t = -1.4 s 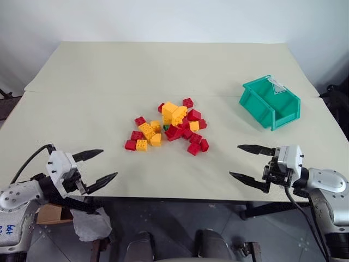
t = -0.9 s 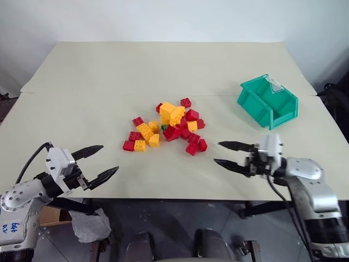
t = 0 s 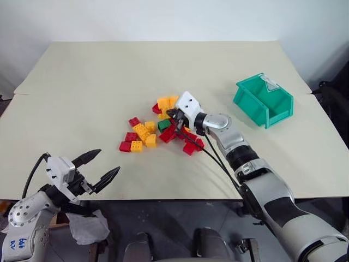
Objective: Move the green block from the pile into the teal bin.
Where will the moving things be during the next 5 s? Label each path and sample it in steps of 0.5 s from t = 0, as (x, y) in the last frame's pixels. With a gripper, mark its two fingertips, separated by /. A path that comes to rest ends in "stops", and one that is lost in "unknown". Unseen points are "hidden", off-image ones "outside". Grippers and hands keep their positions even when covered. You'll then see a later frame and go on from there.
green block: (164, 126) (165, 126) (166, 126) (171, 126) (168, 126) (167, 126) (161, 126) (155, 129) (178, 98) (251, 80) (273, 92)
red arched block: (168, 134) (168, 145) (168, 157) (172, 157) (170, 157) (169, 157) (165, 158) (163, 158) (166, 157) stops
chunky yellow block piece: (168, 103) (167, 93) (167, 91) (173, 91) (170, 91) (168, 91) (162, 91) (160, 91) (164, 91) (163, 91) (167, 91)
long yellow block: (166, 114) (166, 110) (167, 110) (173, 110) (171, 110) (169, 110) (163, 110) (161, 110) (165, 110) (165, 110) (168, 110)
small red block: (189, 148) (193, 149) (204, 151) (218, 154) (215, 153) (214, 153) (209, 152) (208, 152) (211, 152) stops
small red block: (199, 145) (201, 142) (206, 140) (211, 140) (209, 139) (208, 139) (203, 137) (201, 137) (205, 138) stops
left gripper: (101, 150)/(121, 167) (103, 148)/(122, 165) (104, 148)/(122, 164) (99, 147)/(117, 164) (105, 140)/(121, 159) (108, 141)/(123, 160) (107, 146)/(124, 164) (105, 146)/(122, 163) (121, 137)/(138, 157) (146, 131)/(159, 152) (136, 134)/(149, 155)
right gripper: (166, 112)/(169, 118) (173, 128)/(175, 130) (183, 142)/(183, 144) (216, 127)/(214, 139) (270, 137)/(257, 158) (184, 118)/(179, 141) (161, 114)/(156, 133) (159, 121)/(156, 132) (184, 93)/(181, 104) (257, 81)/(249, 87) (264, 105)/(254, 117)

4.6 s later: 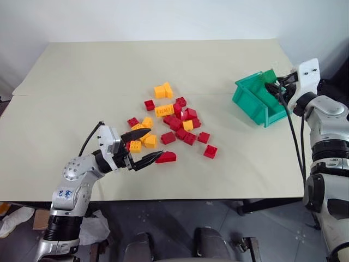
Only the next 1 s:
green block: (268, 77) (275, 95) (283, 110)
chunky yellow block piece: (163, 91) (168, 91) (172, 91)
long yellow block: (164, 110) (168, 110) (172, 110)
small red block: (210, 152) (214, 152) (217, 153)
small red block: (203, 138) (207, 138) (210, 139)
left gripper: (151, 130)/(164, 151) (131, 135)/(145, 156) (106, 142)/(122, 162)
right gripper: (274, 79)/(265, 84) (260, 112)/(250, 126) (241, 146)/(233, 172)

